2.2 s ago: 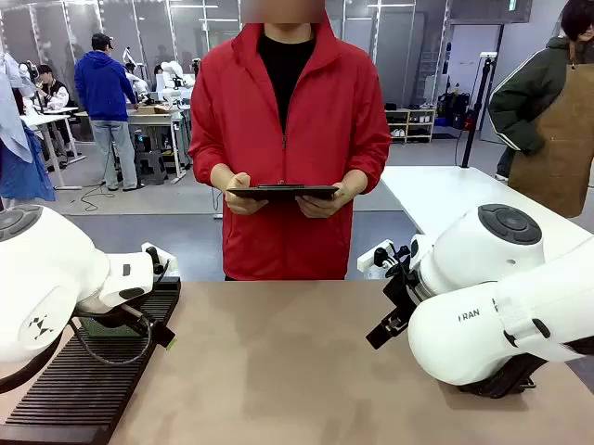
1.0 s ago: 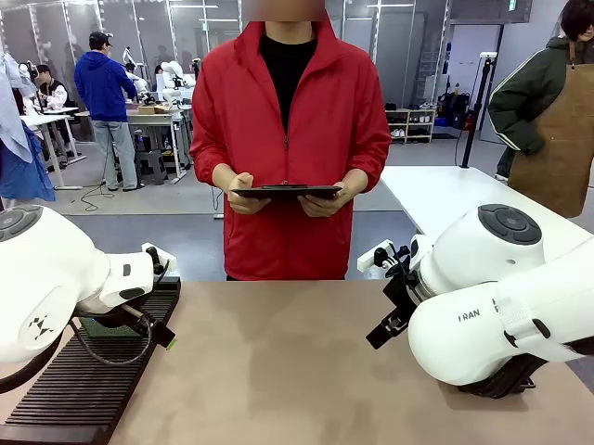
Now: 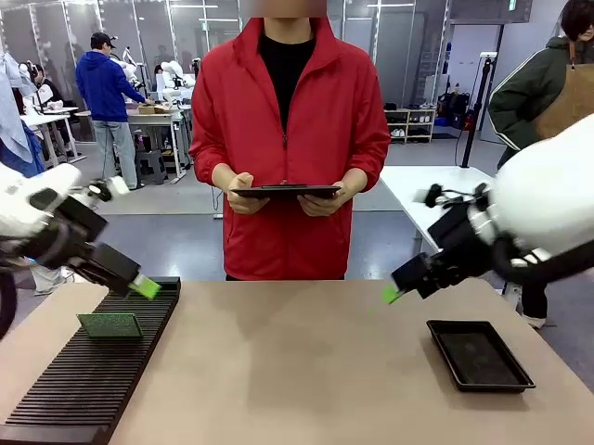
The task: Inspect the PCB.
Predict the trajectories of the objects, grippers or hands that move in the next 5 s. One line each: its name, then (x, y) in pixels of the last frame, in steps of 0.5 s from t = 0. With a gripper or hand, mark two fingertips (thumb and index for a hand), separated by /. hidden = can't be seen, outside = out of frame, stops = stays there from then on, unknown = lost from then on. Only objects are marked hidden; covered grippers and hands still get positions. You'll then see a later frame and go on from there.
robot's left gripper: (154, 292)/(132, 290) (47, 252)/(52, 275) outside outside outside outside outside (41, 288)/(29, 250) (57, 305)/(49, 268) (54, 307)/(47, 270) (46, 330)/(59, 290)
robot's right gripper: (418, 294)/(387, 295) (481, 287)/(472, 257) outside outside outside stops

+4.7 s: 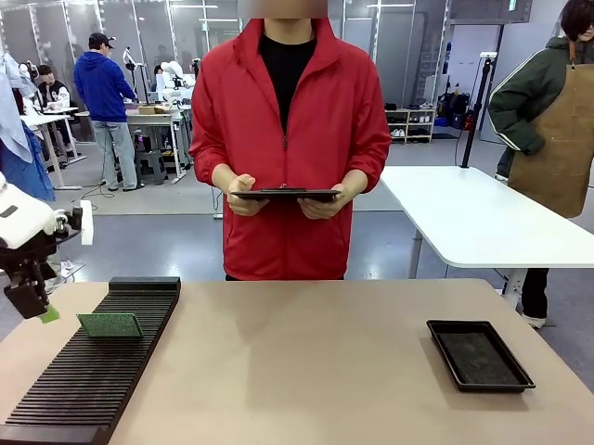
green circuit board: (110, 325) (110, 325) (110, 325) (110, 325) (110, 325) (111, 324) (112, 322) (99, 299) (102, 280) (107, 276) (118, 265)
robot's left gripper: (49, 318)/(51, 279) (47, 330)/(65, 291) (53, 324)/(75, 288) (66, 328)/(85, 294) (85, 325)/(91, 313) (88, 323)/(89, 322) (85, 327)/(85, 326) (73, 309)/(73, 308) (81, 306)/(81, 306) (88, 304)/(89, 304) (99, 293)/(99, 293)

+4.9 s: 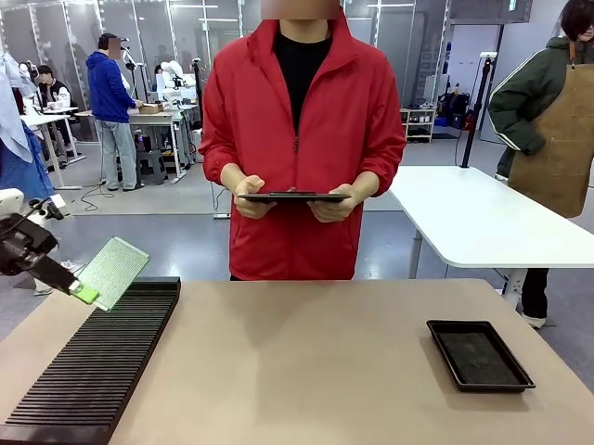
green circuit board: (110, 273) (147, 233) (170, 209) (180, 207) stops
black clipboard: (294, 197) (292, 198) (294, 199) (299, 202) (301, 202) (306, 202) (309, 201) (309, 201) (306, 201) (302, 197) (300, 197)
hand on the left: (262, 182)/(277, 203) (258, 183)/(275, 204) (244, 191)/(262, 205) (237, 194)/(255, 207) (241, 192)/(254, 208) (245, 192)/(258, 207) (249, 191)/(260, 205) (234, 191)/(250, 205) (205, 192)/(227, 207) (175, 193)/(192, 213) (170, 199)/(189, 214)
robot's left gripper: (93, 300)/(93, 300) (141, 244)/(141, 245) (174, 211)/(174, 212) (183, 213)/(183, 215) stops

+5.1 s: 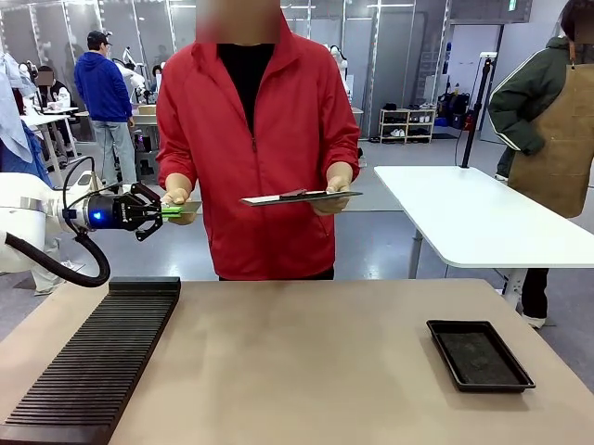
green circuit board: (180, 208) (181, 208) (182, 207) (206, 192) (241, 168) (272, 149) (288, 145) (296, 148) (297, 139) stops
hand on the left: (169, 200)/(188, 214) (172, 200)/(189, 214) (178, 199)/(192, 214) (204, 183)/(214, 197) (237, 160)/(246, 172) (259, 139)/(267, 150) (268, 138)/(276, 148) (276, 142)/(284, 151) (273, 138)/(283, 147) (276, 142)/(282, 137) (280, 140)/(283, 132)
robot's left gripper: (182, 213)/(182, 214) (182, 213)/(182, 214) (180, 203)/(181, 225) (179, 201)/(180, 230) (175, 197)/(177, 234) (174, 197)/(175, 234) (174, 197)/(176, 234) (171, 198)/(172, 236) (58, 219)/(72, 264) outside outside

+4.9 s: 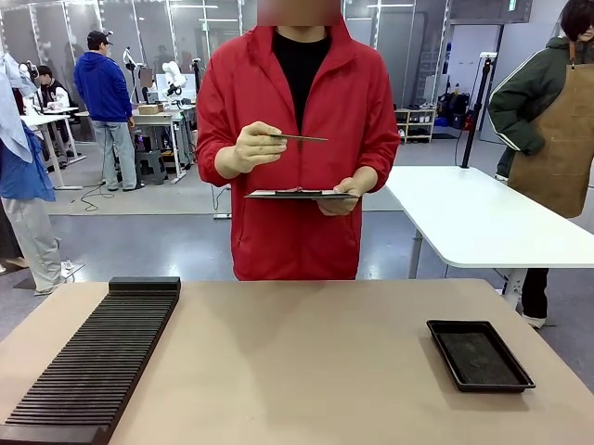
green circuit board: (298, 137) (301, 139) (306, 140) (322, 144) (342, 168) (347, 186) (352, 193) (356, 193) (360, 194) stops
black clipboard: (302, 194) (304, 194) (307, 192) (307, 201) (308, 209) (308, 211) (312, 211) (318, 210) stops
hand on the left: (279, 140)/(282, 132) (281, 142)/(284, 133) (284, 146)/(290, 138) (298, 148)/(309, 152) (329, 163)/(341, 162) (337, 180)/(345, 183) (344, 187)/(349, 194) (351, 187)/(353, 197) (355, 188)/(356, 198) stops
hand on the right: (335, 189)/(318, 201) (337, 188)/(321, 201) (341, 187)/(324, 199) (338, 195)/(322, 207) (337, 200)/(320, 213) (340, 203)/(324, 216) (345, 203)/(329, 217) (351, 202)/(335, 216) (355, 202)/(339, 217) stops
robot's right gripper: outside outside outside outside outside outside outside (524, 245)/(535, 181) (432, 219)/(433, 158) (379, 223)/(377, 165) (359, 218)/(360, 169)

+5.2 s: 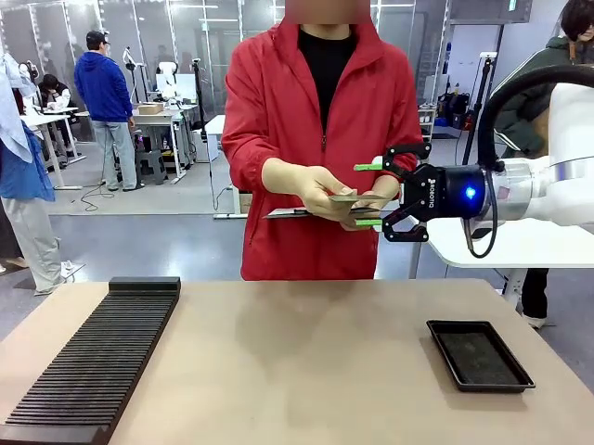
green circuit board: (360, 198) (359, 198) (360, 195) (361, 195) (361, 196) (361, 196) (360, 196) (360, 196) (360, 196) (370, 200) (409, 220)
black clipboard: (320, 212) (320, 212) (320, 211) (321, 211) (321, 211) (321, 212) (316, 213) (301, 215) (297, 214) (301, 213) (303, 208)
hand on the left: (353, 192)/(355, 203) (351, 193)/(354, 204) (347, 189)/(352, 202) (348, 189)/(352, 203) (348, 190)/(352, 203) (349, 190)/(352, 204) (343, 176)/(354, 210) (305, 173)/(320, 216) (290, 172)/(309, 211) (275, 173)/(298, 194) (301, 199)/(312, 193)
hand on the right: (355, 204)/(340, 219) (354, 204)/(339, 219) (354, 203)/(339, 217) (355, 204)/(340, 218) (355, 204)/(341, 218) (355, 204)/(340, 219) (350, 203)/(334, 220) (329, 201)/(317, 217) (328, 200)/(314, 216) (335, 200)/(321, 217) (339, 197)/(323, 212)
robot's right gripper: (352, 213)/(353, 175) (345, 203)/(346, 186) (345, 194)/(345, 191) (346, 195)/(346, 193) (346, 195)/(346, 193) (346, 195)/(346, 194) (346, 195)/(346, 194) (346, 195)/(346, 194) (346, 195)/(346, 194) (353, 194)/(353, 193) (428, 259)/(427, 257)

